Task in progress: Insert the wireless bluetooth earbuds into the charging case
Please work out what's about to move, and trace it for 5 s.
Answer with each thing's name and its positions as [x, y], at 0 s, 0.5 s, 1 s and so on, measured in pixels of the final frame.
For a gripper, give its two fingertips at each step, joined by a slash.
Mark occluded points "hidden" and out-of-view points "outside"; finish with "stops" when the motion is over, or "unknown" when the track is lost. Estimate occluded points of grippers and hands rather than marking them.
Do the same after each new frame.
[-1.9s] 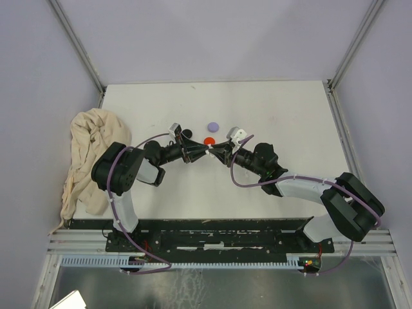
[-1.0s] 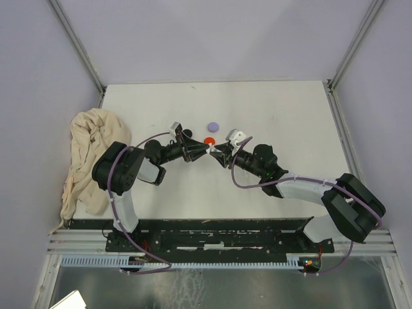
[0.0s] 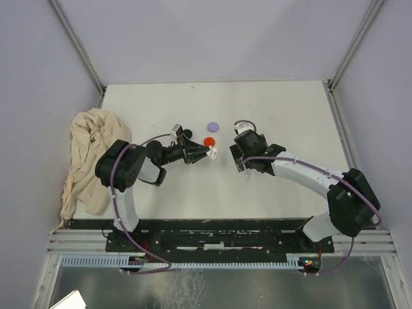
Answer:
robot's left gripper: [210, 152]/[210, 149] [210, 153]/[210, 151] [210, 154]/[210, 151] [210, 154]/[210, 152] [210, 154]/[209, 151] [208, 151]/[207, 149] [206, 147]/[205, 145] [208, 143]/[207, 141] stops
robot's right gripper: [241, 163]/[260, 156] [251, 170]/[270, 164] [252, 173]/[271, 167] [248, 175]/[267, 169] [242, 173]/[260, 168] [242, 167]/[260, 162] [246, 170]/[264, 162] [244, 178]/[261, 169] [240, 178]/[256, 169] [236, 174]/[252, 165] [235, 170]/[247, 163]

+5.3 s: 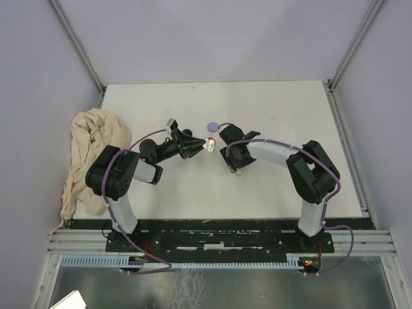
white charging case: [210, 145] [210, 145] [210, 145] [210, 145] [210, 145] [210, 146] [212, 150] [215, 155] [215, 152] stops
white earbud: [212, 144] [212, 144] [212, 144] [212, 144] [212, 144] [212, 144] [214, 148] [217, 153] [217, 151] stops
white earbud: [239, 171] [239, 170] hidden hidden hidden hidden hidden hidden [218, 149] stops
robot's left gripper: [207, 144]/[206, 141] [207, 144]/[206, 141] [207, 144]/[206, 141] [207, 144]/[206, 141] [207, 144]/[206, 141] [207, 144]/[206, 141] [210, 149]/[209, 147] [212, 153]/[212, 151] [213, 150]/[213, 147] stops
robot's right gripper: [235, 170]/[247, 164] [234, 171]/[244, 165] [235, 174]/[242, 169] [234, 174]/[241, 169] [235, 172]/[239, 169] [236, 166]/[239, 165] [228, 127]/[231, 125] [220, 138]/[222, 135] [218, 144]/[219, 142] [217, 148]/[218, 145] [217, 148]/[219, 146]

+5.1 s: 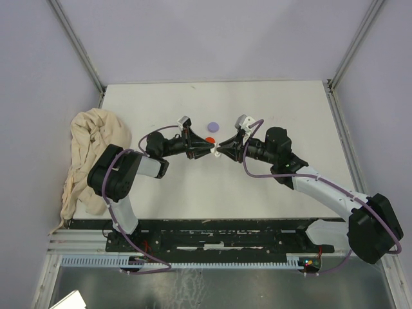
white charging case: [216, 150] [216, 149] [216, 149] [218, 147] [219, 145] [218, 143] [220, 146] [221, 144] [226, 135] [230, 133] [228, 136]
white earbud: [217, 149] [217, 148] [218, 147] [220, 145] [221, 143] [220, 141] [222, 144] [223, 142] [228, 133] hidden hidden
white earbud: [218, 152] [218, 152] [218, 152] [219, 150] [220, 148] [220, 146] [221, 148] [222, 147] [228, 138] hidden hidden
robot's left gripper: [215, 148]/[215, 146] [215, 147]/[215, 145] [216, 147]/[215, 145] [216, 146]/[215, 143] [216, 143]/[216, 140] [216, 141]/[216, 139] [219, 144]/[219, 141] [219, 145]/[219, 142] [222, 130]/[222, 127] [230, 132]/[230, 129] [227, 139]/[227, 136]
robot's right gripper: [217, 148]/[219, 146] [217, 149]/[219, 146] [218, 150]/[221, 144] [225, 140]/[231, 133] [235, 138]/[252, 131] [231, 153]/[250, 144] [228, 151]/[247, 142] [229, 144]/[249, 136] [235, 154]/[256, 150] [229, 145]/[249, 140] [228, 143]/[248, 138]

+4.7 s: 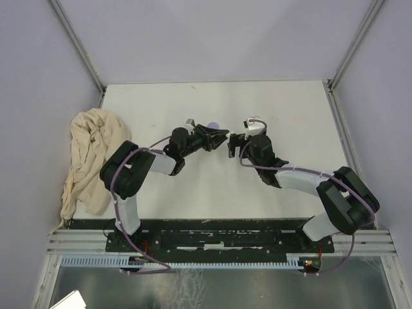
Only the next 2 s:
robot's right gripper: [229, 143]/[249, 139] [231, 142]/[252, 137] [244, 145]/[265, 142] [249, 147]/[271, 143] [258, 133]/[282, 134]

